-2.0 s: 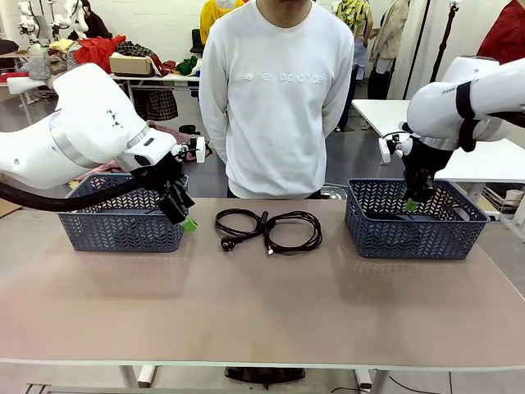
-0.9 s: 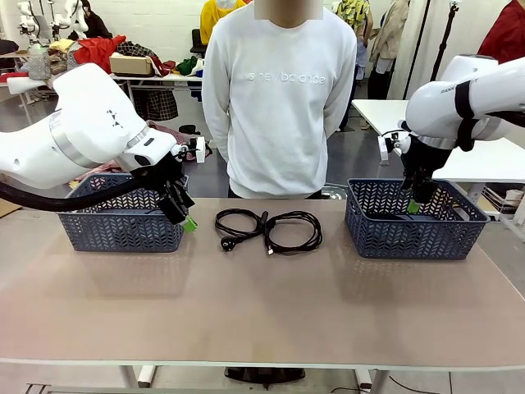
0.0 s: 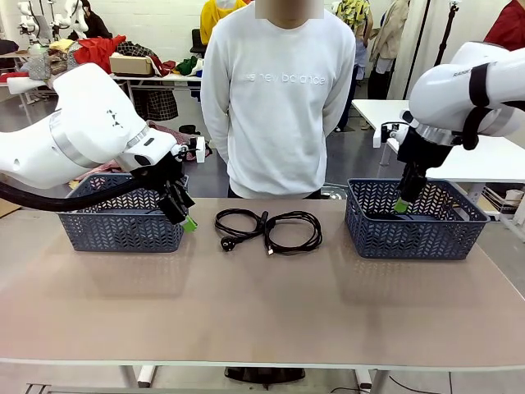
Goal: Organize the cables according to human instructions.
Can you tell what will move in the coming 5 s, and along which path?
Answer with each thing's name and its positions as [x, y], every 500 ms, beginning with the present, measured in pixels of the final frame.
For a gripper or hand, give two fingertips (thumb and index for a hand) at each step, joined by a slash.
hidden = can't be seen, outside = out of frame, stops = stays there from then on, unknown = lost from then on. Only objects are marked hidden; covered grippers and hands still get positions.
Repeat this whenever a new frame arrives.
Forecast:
hand on the left: outside outside outside [231, 199]/[230, 207] [227, 186]/[223, 193] [197, 159]/[186, 167] [156, 156]/[141, 167] [155, 164]/[141, 179] [154, 172]/[142, 190] [153, 176]/[142, 195] [153, 178]/[142, 195]
robot's left gripper: [192, 228]/[192, 206] [192, 228]/[192, 206] [192, 228]/[192, 206] [192, 228]/[192, 206] [192, 228]/[192, 206] [192, 228]/[192, 206] [192, 228]/[192, 206] [192, 228]/[192, 206] [199, 226]/[199, 203] [226, 222]/[220, 201] [242, 221]/[233, 201]
robot's right gripper: [402, 193]/[398, 211] [382, 204]/[371, 222] [366, 207]/[355, 226] stops

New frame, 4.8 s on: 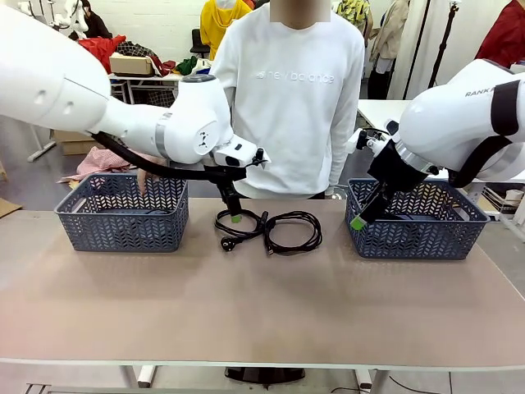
black power cord with plug: [240, 228] [240, 228] [240, 228] [240, 228] [240, 228] [240, 228] [240, 228] [242, 227] [244, 225] [245, 222] [239, 201]
hand on the left: [153, 177]/[142, 195] [153, 178]/[143, 195] [148, 178]/[138, 196] [149, 178]/[139, 197] [151, 178]/[141, 198] [154, 178]/[145, 197] [157, 177]/[149, 196] [159, 174]/[151, 192] [162, 171]/[153, 187] [164, 167]/[155, 182] [197, 176]/[190, 185]
robot's left gripper: [237, 221]/[229, 201] [243, 221]/[234, 202] [244, 222]/[235, 202] [249, 231]/[240, 213] [254, 235]/[245, 217] [256, 238]/[248, 221] [258, 241]/[249, 224] [256, 240]/[250, 228] [254, 237]/[252, 232] [253, 235]/[251, 232] [246, 212]/[244, 210]

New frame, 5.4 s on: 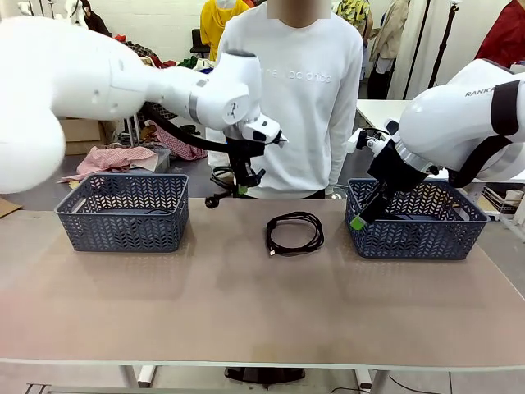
black power cord with plug: [234, 184] [201, 162] [183, 164] [173, 167] [163, 165] [151, 168] [138, 177] [133, 185] [131, 188] [138, 200] [141, 218]
robot's left gripper: [243, 192]/[241, 189] [204, 169]/[204, 166] [178, 175]/[178, 172] [181, 177]/[182, 174] [176, 174]/[177, 171] [150, 178]/[151, 174] [138, 185]/[139, 182] [134, 193]/[135, 190] [132, 196]/[134, 193] [129, 200]/[133, 188] [125, 199]/[132, 180]

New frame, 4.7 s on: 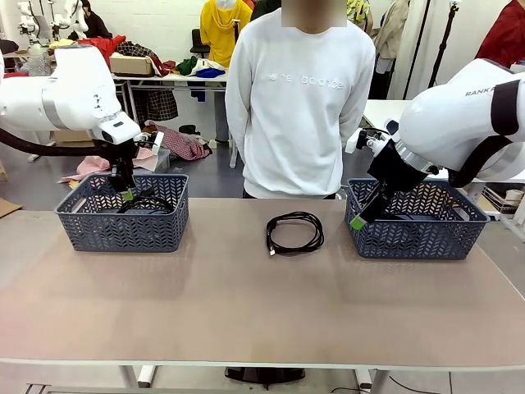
black power cord with plug: [143, 208] [139, 225] stops
hand on the left: outside outside outside outside outside outside outside [231, 195]/[230, 204] [225, 174]/[222, 181] [167, 176]/[156, 193] [153, 179]/[140, 199]
robot's left gripper: [127, 200]/[132, 184] [124, 197]/[130, 177] [122, 194]/[128, 176] [123, 193]/[129, 175] [138, 188]/[142, 170] [163, 199]/[166, 180] [183, 214]/[187, 193] stops

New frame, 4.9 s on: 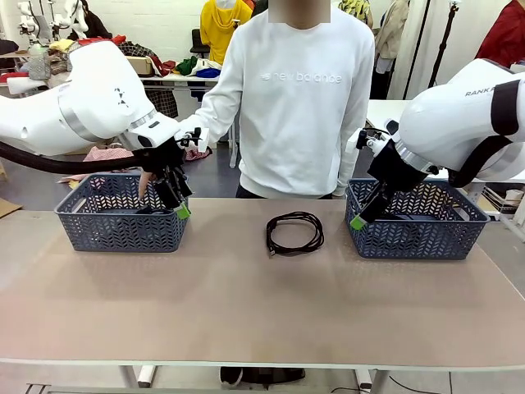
hand on the left: [153, 179]/[140, 199] [153, 179]/[141, 199] [150, 178]/[139, 197] [152, 177]/[141, 199] [155, 175]/[144, 197] [157, 174]/[146, 194] [158, 172]/[148, 192] [161, 172]/[151, 191] stops
robot's left gripper: [186, 216]/[190, 195] [186, 216]/[190, 195] [191, 215]/[190, 196] [220, 210]/[207, 194] [239, 208]/[224, 193] [237, 208]/[221, 192] [253, 212]/[230, 200] [273, 220]/[245, 213] [286, 220]/[257, 214] [286, 218]/[256, 214] [284, 222]/[255, 220]

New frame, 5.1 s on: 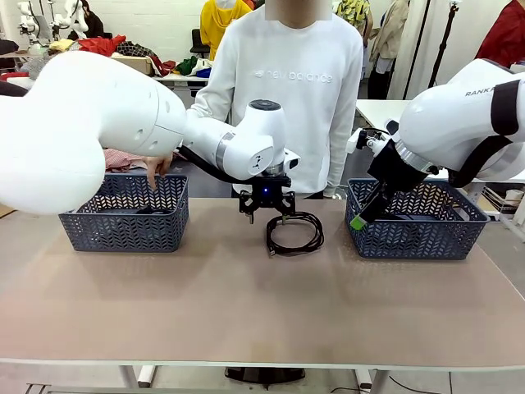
coiled black USB cable: [294, 233] [294, 233] [294, 233] [295, 233] [296, 234] [297, 234] [295, 224] [280, 194] [251, 182] [232, 174] [228, 173]
hand on the left: [162, 173]/[154, 190] [162, 173]/[154, 190] [162, 173]/[153, 190] [162, 173]/[152, 190] [161, 174]/[150, 191] [161, 175]/[148, 191] [183, 162]/[174, 172] [227, 185]/[223, 192] outside outside outside
robot's left gripper: [284, 223]/[254, 221] [286, 230]/[257, 229] [287, 234]/[258, 233] [285, 235]/[261, 235] [276, 237]/[268, 237] [274, 236]/[270, 236] [274, 227]/[271, 227] [256, 191]/[252, 191] [219, 174]/[214, 174] [206, 173]/[202, 173] [210, 174]/[206, 174]

